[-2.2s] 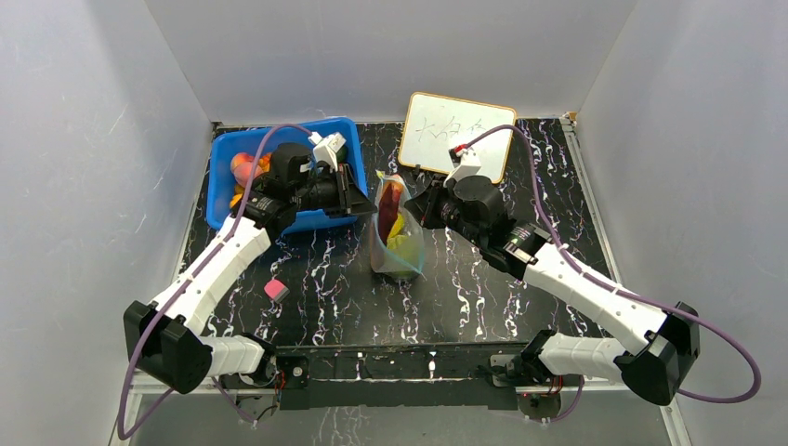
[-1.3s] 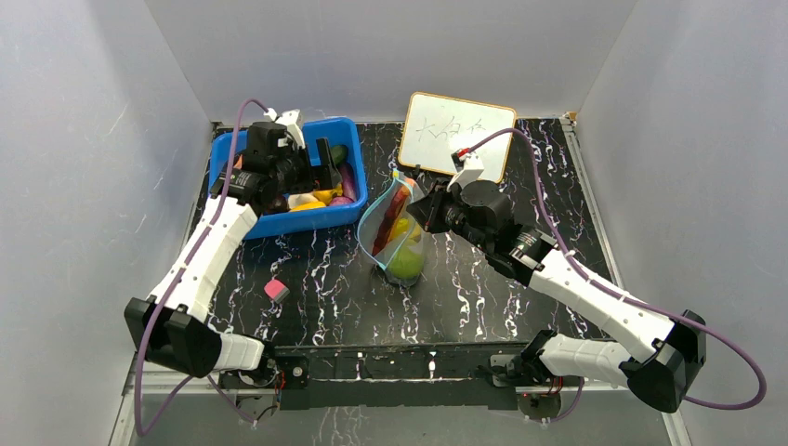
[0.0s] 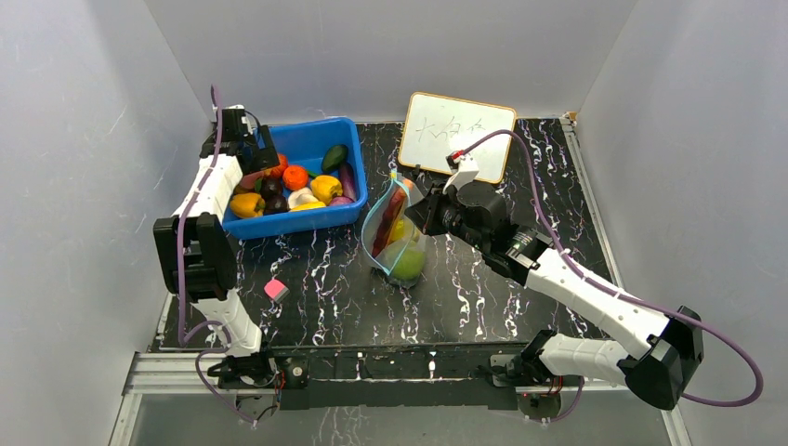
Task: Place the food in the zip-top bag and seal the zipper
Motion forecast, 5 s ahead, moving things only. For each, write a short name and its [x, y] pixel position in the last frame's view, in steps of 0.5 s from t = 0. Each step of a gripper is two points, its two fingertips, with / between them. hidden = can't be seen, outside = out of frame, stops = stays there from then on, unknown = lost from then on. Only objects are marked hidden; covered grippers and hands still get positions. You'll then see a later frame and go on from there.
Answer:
clear zip-top bag: [395, 233] [395, 233] [395, 235] [395, 238] [397, 245] stops
pink peach: [249, 176] [249, 176] [249, 175] [250, 169] [277, 165] [316, 179] [347, 199] [368, 216] [384, 233] [382, 254] [378, 263]
round green fruit: [408, 262] [408, 263] [408, 265] [409, 269] [413, 276] [414, 279] [416, 280] [417, 278] [419, 277] [420, 278] [414, 276]
dark red meat slice: [389, 221] [389, 221] [390, 223] [391, 226] [392, 232] [393, 234] [393, 235] [392, 237] [392, 238] [393, 236] [389, 232]
robot's left gripper: [238, 173]/[270, 163] [232, 175]/[260, 163] [245, 182]/[262, 175] [242, 173]/[260, 165] [272, 180]/[288, 174] [311, 189]/[326, 188] [345, 208]/[357, 211] [373, 230]/[382, 237] [379, 240]/[391, 247] [369, 234]/[391, 245] [349, 232]/[373, 239]

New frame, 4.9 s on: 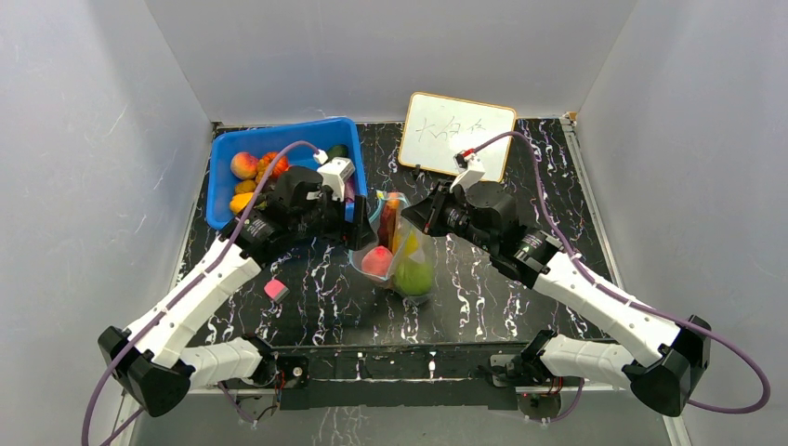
clear zip-top bag: [396, 249] [398, 248] [402, 245] [404, 238] [406, 236] [408, 240] [410, 244] stops
pink peach: [378, 262] [382, 266] [392, 264] [398, 257] [414, 253] [417, 244] stops
round green fruit: [414, 276] [415, 277] [410, 273] [411, 267] [407, 267] [416, 271] [425, 274] stops
dark red meat slice: [389, 232] [389, 231] [388, 224] [396, 215] [403, 212] [401, 221] [399, 228] [399, 229] stops
robot's left gripper: [351, 230]/[376, 238] [365, 241]/[368, 241] [382, 232]/[382, 232] [387, 212]/[387, 212] [403, 215]/[403, 215] [390, 221]/[390, 221] [383, 221]/[388, 221] [356, 202]/[384, 205] [301, 171]/[336, 168] [271, 173]/[297, 169] [251, 159]/[268, 156]
robot's right gripper: [404, 211]/[404, 211] [404, 211]/[404, 211] [414, 217]/[420, 218] [430, 205]/[430, 205] [429, 215]/[429, 215] [432, 212]/[432, 212] [425, 219]/[425, 219] stops

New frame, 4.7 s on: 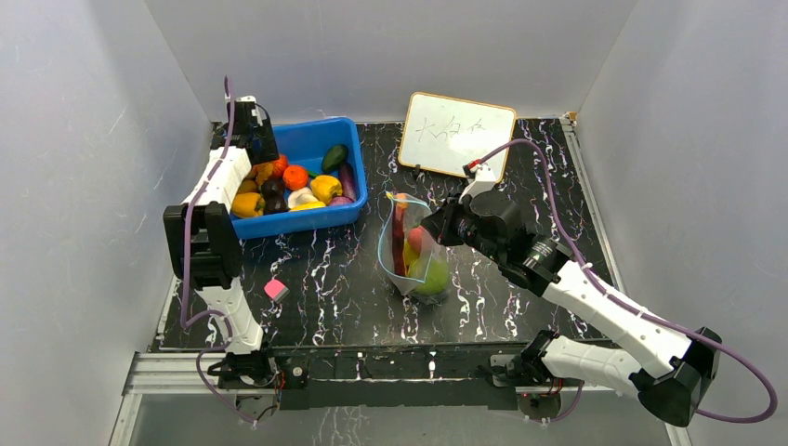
knobbly orange food piece: [264, 169] [264, 169] [264, 169] [264, 171] [262, 174] [275, 177] [295, 181] [315, 184] [358, 192] [390, 209] [401, 221]
robot's left gripper: [252, 159]/[269, 156] [255, 162]/[265, 159] [256, 159]/[264, 157] [259, 164]/[266, 162] [263, 163]/[263, 163] [258, 155]/[258, 155] [281, 160]/[281, 160] [310, 164]/[310, 164] [360, 171]/[360, 171] [394, 193]/[394, 193] [399, 197]/[401, 197]

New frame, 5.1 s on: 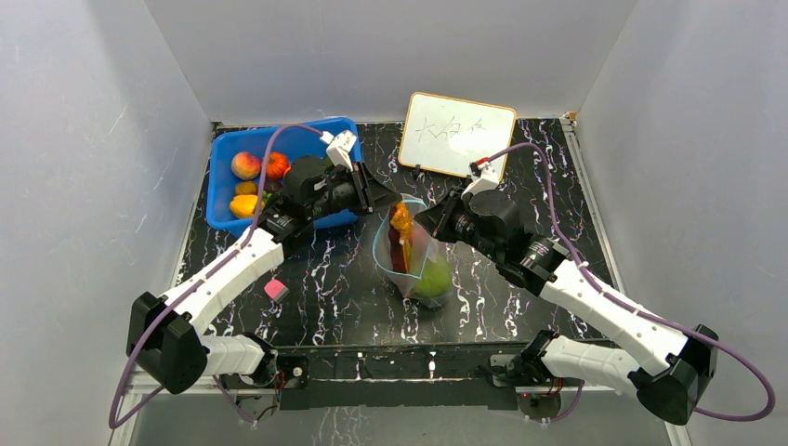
clear zip-top bag: [412, 251] [415, 253] [416, 255] [422, 255] stops
pink peach: [416, 239] [417, 240] [420, 243] [426, 243] [433, 243] stops
knobbly orange food piece: [403, 224] [406, 254] [410, 260] [416, 261] [422, 262] stops
round green fruit: [431, 277] [433, 277] [435, 282] [441, 282] [448, 282] [451, 282] [450, 280] stops
dark red meat slice: [396, 239] [396, 240] [400, 241] [406, 243] [411, 245] [415, 246] [413, 243] stops
robot's left gripper: [399, 197]/[401, 197] [391, 199]/[405, 199] [359, 188]/[390, 190] [314, 181]/[348, 178] [272, 168]/[295, 163] [270, 153]/[282, 150] [260, 150]/[268, 148] [268, 160]/[273, 158] stops
robot's right gripper: [417, 215]/[417, 215] [418, 218]/[418, 218] [422, 220]/[422, 220] [429, 224]/[429, 224] stops

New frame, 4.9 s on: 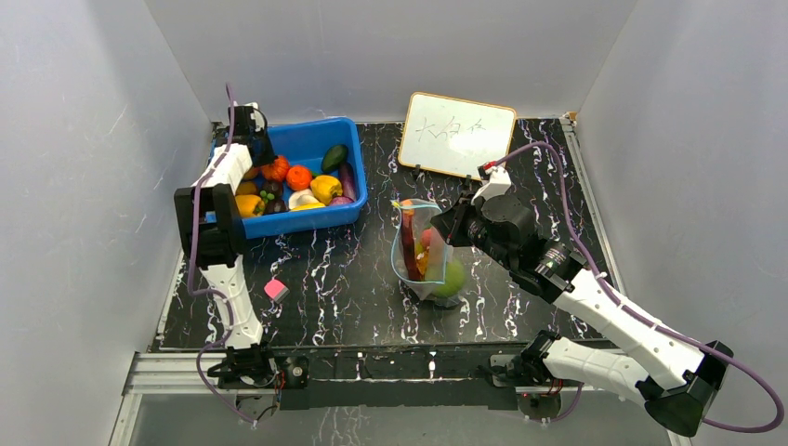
clear zip-top bag: [427, 253] [429, 253] [429, 250] [422, 242] [417, 238] [416, 238] [414, 237] stops
pink peach: [432, 239] [433, 239] [433, 237] [427, 231] [422, 226] stops
knobbly orange food piece: [421, 257] [423, 257] [423, 255] [417, 250] [413, 245] [412, 244] [411, 242] [410, 239] [409, 238] hidden hidden
small orange pumpkin: [275, 168] [283, 171] [302, 174] [347, 184] [391, 204] [404, 219] [403, 231] [400, 243] [396, 251] stops
round green fruit: [447, 277] [449, 276] [449, 275] [442, 269] [436, 263] stops
dark red meat slice: [410, 240] [412, 240] [412, 238] [407, 230] [402, 226] [401, 225] [400, 223] stops
robot's left gripper: [272, 161]/[272, 161] [276, 156]/[276, 156] [290, 162]/[290, 162] [331, 170]/[331, 170] [362, 178]/[362, 178] [390, 198]/[390, 198] [393, 209]/[393, 209] [396, 217]/[396, 217] [385, 209]/[399, 208] [374, 217]/[390, 217] [367, 217]/[386, 219]
robot's right gripper: [433, 218]/[433, 218] [436, 219]/[436, 219] [438, 215]/[438, 215] [430, 209]/[430, 209] [428, 204]/[428, 204] [423, 199]/[423, 199] stops

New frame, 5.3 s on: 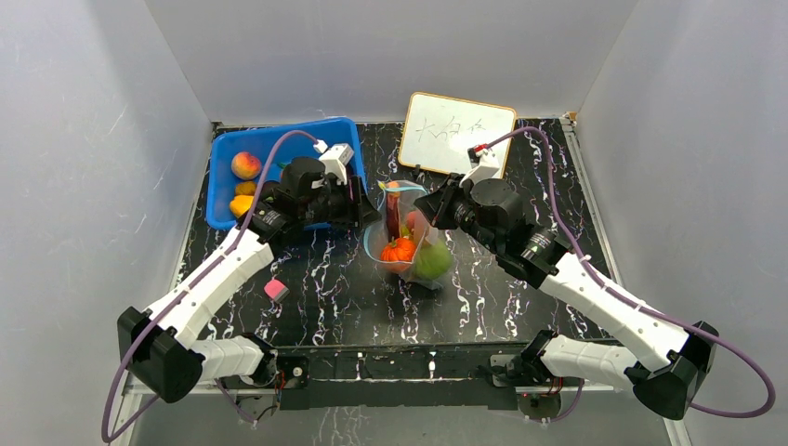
small orange pumpkin: [399, 254] [396, 255] [402, 260] [411, 265] stops
robot's left gripper: [370, 216]/[380, 217] [384, 214]/[384, 214] [383, 212]/[384, 212] [361, 189]/[388, 190] [302, 178]/[334, 172] [258, 178]/[292, 171] [254, 185]/[282, 178] [256, 187]/[282, 181] [266, 194]/[285, 190] [267, 191]/[286, 187] [266, 173]/[285, 167]
robot's right gripper: [417, 200]/[417, 200] [424, 207]/[424, 207] [427, 209]/[427, 209] [427, 214]/[427, 214] [431, 215]/[431, 215] [430, 214]/[430, 214] [426, 213]/[426, 213] [425, 212]/[425, 212] [425, 211]/[425, 211] [425, 211]/[425, 211] [418, 212]/[418, 212]

